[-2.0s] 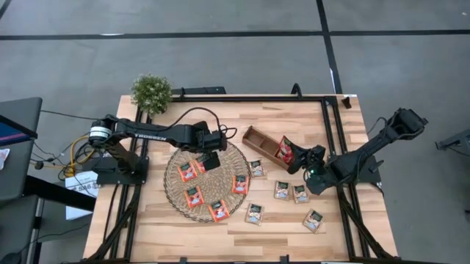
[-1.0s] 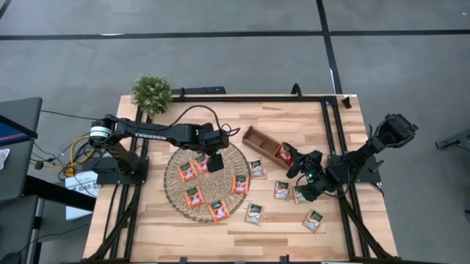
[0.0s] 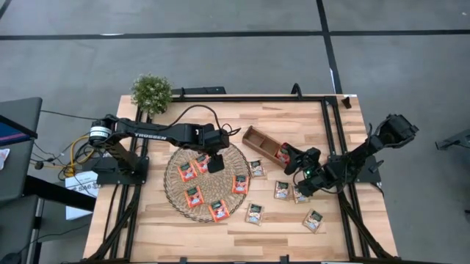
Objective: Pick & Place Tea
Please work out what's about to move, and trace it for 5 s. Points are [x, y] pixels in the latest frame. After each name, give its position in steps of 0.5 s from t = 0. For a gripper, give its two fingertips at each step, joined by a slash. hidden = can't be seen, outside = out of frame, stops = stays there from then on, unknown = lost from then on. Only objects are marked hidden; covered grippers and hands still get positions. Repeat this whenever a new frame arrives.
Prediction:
robot's left gripper: [219, 146]/[221, 156] [219, 146]/[221, 156] [220, 148]/[223, 159] [221, 151]/[224, 162] [223, 151]/[226, 162] [223, 151]/[226, 162] [223, 151]/[226, 162] [223, 151]/[226, 162] [224, 151]/[226, 161] [222, 151]/[225, 162] [222, 156]/[225, 167]
robot's right gripper: [287, 149]/[290, 148] [286, 149]/[288, 148] [285, 141]/[288, 139] [284, 147]/[287, 145] [286, 152]/[289, 151] [287, 151]/[288, 150] [287, 152]/[287, 152] [287, 155]/[287, 155] [288, 154]/[289, 154] [291, 151]/[291, 151] [298, 174]/[298, 174]

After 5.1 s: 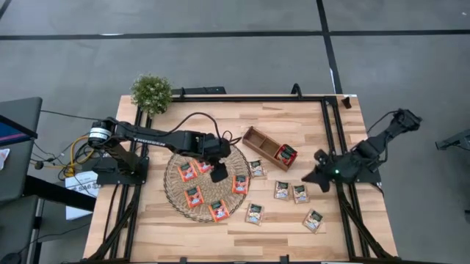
robot's right gripper: [302, 181]/[302, 181] [308, 190]/[308, 190] [308, 193]/[308, 193] [326, 202]/[326, 202] [326, 217]/[327, 213] [320, 215]/[323, 207] [317, 216]/[321, 208] [317, 217]/[320, 210] [320, 211]/[320, 211] [324, 209]/[324, 209] [323, 188]/[323, 188]

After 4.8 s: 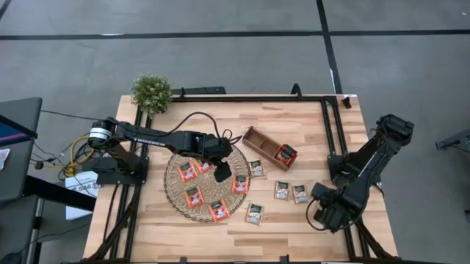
robot's left gripper: [224, 156]/[229, 166] [224, 156]/[229, 166] [222, 147]/[226, 157] [219, 140]/[223, 149] [212, 144]/[215, 152] [212, 138]/[215, 147] stops
robot's right gripper: [325, 201]/[325, 200] [309, 164]/[309, 164] [289, 136]/[289, 136] [279, 132]/[279, 132] [273, 132]/[273, 132] [274, 134]/[274, 134] [274, 133]/[274, 133] [275, 134]/[275, 134] [275, 136]/[277, 133] stops

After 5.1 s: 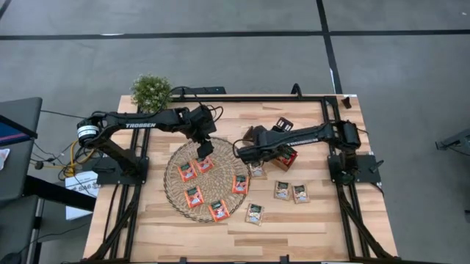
robot's left gripper: [210, 139]/[213, 148] [211, 144]/[214, 152] [214, 147]/[218, 156] [214, 151]/[218, 159] [214, 151]/[218, 159] [214, 151]/[218, 159] [214, 151]/[218, 159] [214, 151]/[218, 159] [214, 150]/[217, 159] [206, 149]/[209, 157] [209, 148]/[211, 157]
robot's right gripper: [275, 136]/[278, 132] [294, 174]/[296, 169] [305, 194]/[306, 189] [301, 192]/[301, 184] [299, 192]/[299, 183] [298, 190]/[299, 182] [299, 190]/[299, 188] [303, 187]/[303, 187] [291, 173]/[291, 173] [278, 144]/[278, 144] [272, 132]/[272, 132]

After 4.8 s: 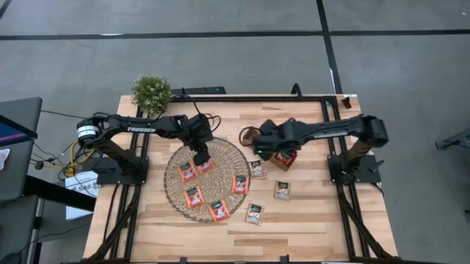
robot's right gripper: [274, 135]/[274, 135] [272, 136]/[272, 136] [273, 139]/[273, 139] [273, 138]/[273, 138] [273, 138]/[273, 138] [273, 140]/[274, 139] [272, 141]/[276, 136] [271, 149]/[274, 144] [289, 184]/[290, 177] [292, 195]/[294, 189] [288, 190]/[290, 185]

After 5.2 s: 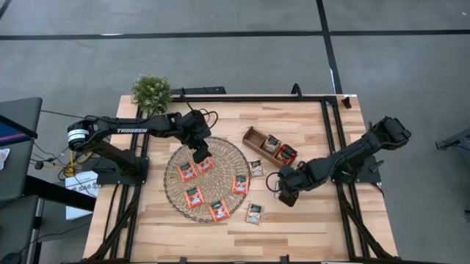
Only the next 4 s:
beige tea packet: [282, 191] [282, 191] hidden hidden hidden hidden [292, 200] [292, 200] hidden
robot's right gripper: [286, 189]/[289, 184] [286, 186]/[289, 182] [285, 189]/[288, 185] [290, 192]/[291, 191] [294, 197]/[295, 197] [295, 202]/[295, 202] [294, 204]/[294, 204] [298, 201]/[298, 201] [289, 185]/[289, 185]

